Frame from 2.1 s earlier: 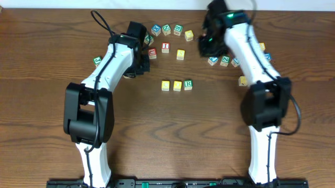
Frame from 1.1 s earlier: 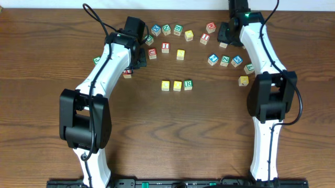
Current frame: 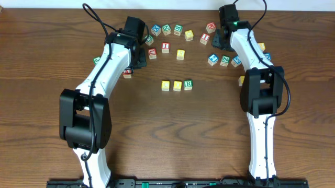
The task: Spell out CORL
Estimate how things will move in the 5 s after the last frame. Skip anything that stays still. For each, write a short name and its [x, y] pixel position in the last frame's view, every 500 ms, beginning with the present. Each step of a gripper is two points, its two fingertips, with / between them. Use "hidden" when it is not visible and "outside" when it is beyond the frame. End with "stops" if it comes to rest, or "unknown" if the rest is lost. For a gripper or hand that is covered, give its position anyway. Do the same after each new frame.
robot's left gripper: [129, 64]/[134, 63] [129, 64]/[134, 63] [129, 64]/[134, 63] [130, 63]/[134, 62] [129, 62]/[135, 62] [129, 62]/[135, 62] [128, 63]/[134, 63] [120, 58]/[121, 57] [144, 81]/[145, 81] [148, 86]/[148, 86] [153, 87]/[154, 87]
robot's right gripper: [219, 43]/[227, 45] [222, 43]/[227, 44] [222, 42]/[227, 43] [208, 63]/[213, 64] [197, 85]/[202, 85] [196, 90]/[204, 90] [196, 87]/[205, 87] [233, 63]/[233, 63] [218, 77]/[218, 77] [211, 87]/[211, 87] [206, 88]/[206, 88]

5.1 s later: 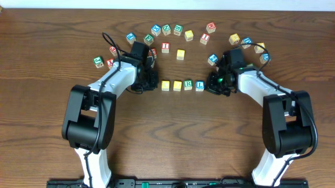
blue L block: [200, 86] [196, 85] [195, 85] [193, 85] stops
robot's left gripper: [154, 87]/[155, 87] [159, 85]/[160, 85] [163, 85]/[163, 85] [165, 84]/[165, 84] [164, 84]/[165, 84] [164, 85]/[165, 85] [163, 85]/[163, 85] [147, 74]/[148, 74] [117, 65]/[118, 65] [114, 65]/[115, 65] [114, 65]/[115, 65]
robot's right gripper: [205, 88]/[205, 88] [201, 87]/[201, 87] [200, 86]/[200, 86] [198, 87]/[198, 87] [197, 86]/[197, 86] [197, 85]/[197, 85] [198, 83]/[198, 83] [202, 73]/[202, 73] [182, 67]/[182, 67] [175, 73]/[175, 73] [176, 76]/[176, 76]

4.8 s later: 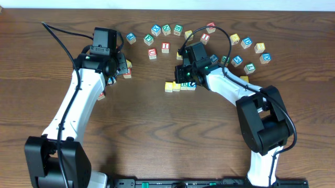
robot's right gripper: [176, 75]/[176, 75] [177, 78]/[177, 78] [174, 79]/[174, 79] [175, 80]/[175, 80] [173, 77]/[173, 77] [180, 77]/[180, 77] [181, 79]/[181, 79] [181, 76]/[181, 76] [191, 77]/[191, 77] [191, 77]/[191, 77] [188, 75]/[188, 75]

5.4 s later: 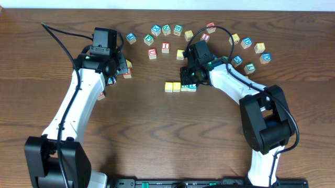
robot's left gripper: [114, 65]/[115, 65] [114, 65]/[115, 65] [114, 65]/[115, 65] [114, 65]/[115, 65] [114, 65]/[115, 65] [114, 65]/[115, 65] [117, 69]/[118, 69] [141, 77]/[142, 77] [145, 83]/[146, 83] [151, 87]/[152, 87] [154, 85]/[155, 86]
robot's right gripper: [183, 78]/[183, 78] [184, 79]/[184, 79] [184, 76]/[184, 76] [190, 78]/[190, 78] [189, 79]/[189, 79] [188, 79]/[188, 79] [199, 73]/[199, 73] [202, 81]/[202, 81] [203, 85]/[203, 85] [202, 86]/[202, 86] [199, 88]/[199, 88]

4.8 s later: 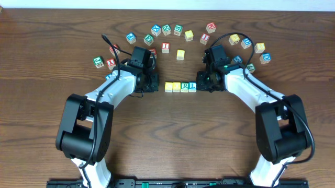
robot's left gripper: [154, 86]/[154, 86] [156, 85]/[156, 85] [159, 85]/[160, 85] [161, 86]/[162, 86] [164, 86]/[164, 86] [163, 87]/[164, 87] [159, 86]/[160, 86] [132, 58]/[134, 58] [91, 47]/[120, 44] stops
robot's right gripper: [200, 85]/[200, 85] [198, 87]/[198, 87] [198, 87]/[198, 87] [196, 86]/[196, 86] [196, 85]/[196, 85] [196, 86]/[196, 86] [197, 86]/[197, 86] [212, 71]/[213, 71] [244, 77]/[253, 78] [246, 124]/[276, 125] [245, 143]/[274, 145]

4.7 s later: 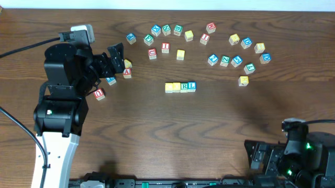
robot's left gripper: [92, 47]/[121, 45] [92, 47]/[121, 45] [92, 47]/[121, 45] [92, 47]/[121, 45] [92, 47]/[121, 45] [92, 47]/[121, 45] [91, 51]/[120, 49] [76, 86]/[105, 81] [76, 105]/[105, 102] [77, 108]/[106, 107] [77, 108]/[106, 107]
robot's right gripper: [246, 140]/[276, 142] [244, 128]/[272, 129] [237, 107]/[267, 101] [232, 111]/[261, 104] stops

